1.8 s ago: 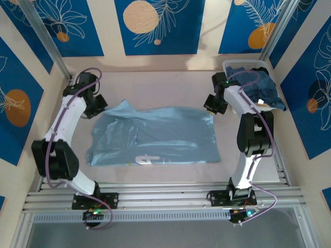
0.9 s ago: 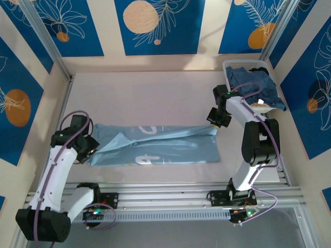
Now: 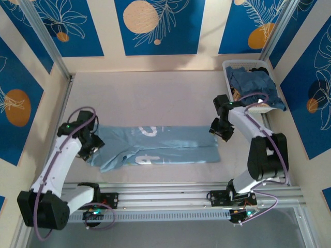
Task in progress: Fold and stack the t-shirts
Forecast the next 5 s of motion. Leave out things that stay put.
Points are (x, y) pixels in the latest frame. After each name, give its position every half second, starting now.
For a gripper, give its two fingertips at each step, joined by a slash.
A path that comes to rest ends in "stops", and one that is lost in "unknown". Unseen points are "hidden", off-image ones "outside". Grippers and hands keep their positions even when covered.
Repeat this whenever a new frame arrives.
robot's left gripper: (89, 155)/(98, 148) (95, 129)/(102, 124) (98, 127)/(100, 125) (90, 131)/(94, 128) (109, 149)/(119, 144) (122, 157)/(131, 157) (133, 156)/(133, 156) (137, 157)/(137, 157) (124, 156)/(134, 151) (108, 134)/(114, 129) (101, 139)/(109, 135)
robot's right gripper: (215, 134)/(223, 138) (210, 124)/(217, 128) (211, 128)/(213, 129) (214, 128)/(215, 129) (193, 119)/(200, 122) (185, 124)/(191, 127) (186, 126)/(192, 129) (186, 128)/(192, 131) (186, 129)/(192, 132) (187, 130)/(191, 133) (189, 122)/(193, 125)

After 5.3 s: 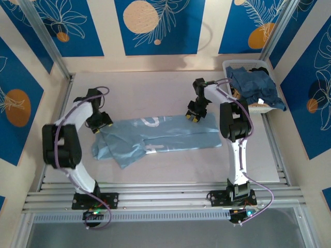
light blue printed t-shirt: (154, 137) (154, 137) (154, 137) (154, 137) (155, 136) (156, 135) (156, 135) (158, 134) (161, 131) (165, 123) (166, 123)
robot's left gripper: (100, 131)/(109, 126) (107, 145)/(113, 141) (109, 146)/(112, 145) (109, 143)/(109, 143) (108, 136)/(108, 136) (105, 123)/(105, 123) (98, 127)/(104, 125) (115, 130)/(119, 128) (127, 123)/(129, 122) (144, 95)/(149, 91) (141, 111)/(144, 108)
robot's right gripper: (188, 118)/(193, 120) (181, 118)/(185, 120) (179, 120)/(184, 122) (179, 121)/(184, 123) (180, 123)/(184, 125) (181, 125)/(185, 126) (182, 125)/(186, 126) (194, 120)/(197, 122) (203, 128)/(206, 129) (191, 145)/(194, 147) (184, 122)/(188, 124)

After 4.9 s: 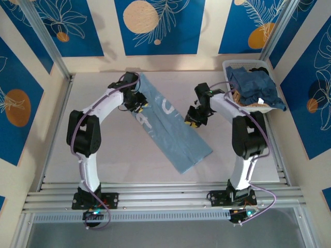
robot's left gripper: (142, 109)/(145, 106) (142, 112)/(144, 109) (153, 101)/(156, 98) (142, 113)/(150, 108) (136, 170)/(145, 166) (143, 171)/(148, 169) (143, 171)/(147, 169) (144, 170)/(148, 169) (150, 166)/(150, 166) (150, 168)/(150, 168) (151, 161)/(151, 161)
robot's right gripper: (187, 123)/(191, 125) (179, 128)/(183, 129) (176, 136)/(180, 138) (179, 127)/(186, 131) (183, 157)/(190, 162) (183, 164)/(191, 169) (182, 164)/(188, 168) (182, 163)/(184, 164) (183, 164)/(184, 164) (184, 170)/(184, 170) (186, 164)/(186, 164)

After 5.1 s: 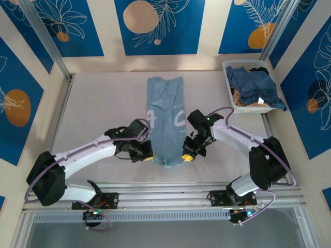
light blue printed t-shirt: (166, 122) (166, 116) (165, 111) (165, 110) (165, 110) (165, 111) (165, 116) (164, 130) (164, 139) (165, 136) (163, 127)
robot's left gripper: (151, 157)/(151, 157) (149, 132)/(149, 132) (153, 111)/(153, 111) (142, 118)/(148, 114) (144, 142)/(149, 136) (149, 139)/(151, 137) (149, 137)/(149, 137) (144, 152)/(144, 152) (143, 148)/(143, 148) (146, 125)/(147, 125) (138, 116)/(144, 111)
robot's right gripper: (185, 159)/(185, 159) (180, 129)/(181, 130) (181, 113)/(182, 114) (184, 108)/(192, 113) (180, 137)/(187, 144) (180, 138)/(183, 140) (183, 137)/(183, 138) (185, 152)/(185, 152) (183, 147)/(183, 147) (180, 121)/(180, 121) (180, 107)/(187, 115)

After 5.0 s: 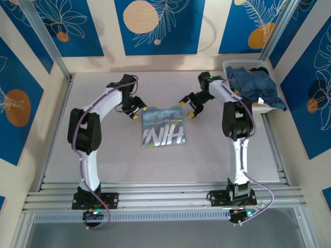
light blue printed t-shirt: (163, 127) (163, 127) (161, 125) (161, 125) (161, 125) (160, 123) (137, 109) (114, 97) (101, 90) stops
robot's left gripper: (138, 116)/(144, 110) (149, 118)/(151, 116) (147, 114)/(149, 112) (146, 119)/(153, 113) (169, 147)/(175, 135) (176, 141)/(177, 134) (154, 121)/(154, 118) (115, 104)/(116, 100) (110, 107)/(115, 93) (94, 103)/(106, 89) (79, 135)/(98, 129)
robot's right gripper: (180, 107)/(187, 115) (177, 116)/(179, 117) (175, 117)/(177, 119) (180, 105)/(185, 111) (188, 115)/(192, 122) (191, 115)/(195, 122) (192, 117)/(196, 124) (191, 117)/(195, 124) (190, 105)/(196, 113) (194, 90)/(204, 99) (215, 118)/(233, 124)

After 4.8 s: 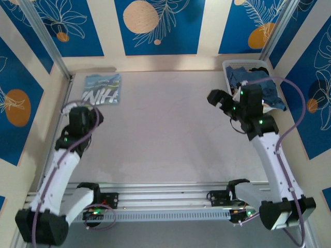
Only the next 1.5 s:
robot's left gripper: (77, 124)/(95, 112) (86, 135)/(105, 131) (91, 120)/(109, 117) (95, 120)/(112, 119)
robot's right gripper: (211, 95)/(226, 105) (216, 126)/(234, 130) (214, 118)/(231, 120) (212, 116)/(228, 117)

